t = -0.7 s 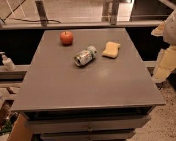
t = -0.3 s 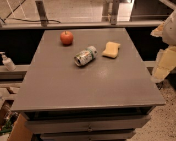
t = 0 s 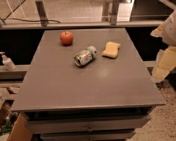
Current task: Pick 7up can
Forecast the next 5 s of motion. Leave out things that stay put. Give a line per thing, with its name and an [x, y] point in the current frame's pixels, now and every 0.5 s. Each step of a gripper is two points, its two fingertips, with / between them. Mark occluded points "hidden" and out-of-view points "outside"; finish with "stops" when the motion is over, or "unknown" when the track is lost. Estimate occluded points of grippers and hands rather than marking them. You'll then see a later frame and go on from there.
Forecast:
robot gripper: [155, 81]/[151, 34] [140, 76]/[135, 37] [127, 70]/[120, 36] [116, 66]/[109, 32] [112, 64]/[105, 31] [105, 65]/[93, 33] [99, 66]/[83, 35] [95, 66]/[77, 38] [95, 65]/[78, 40] [90, 60]/[81, 47] [88, 59]/[81, 48]

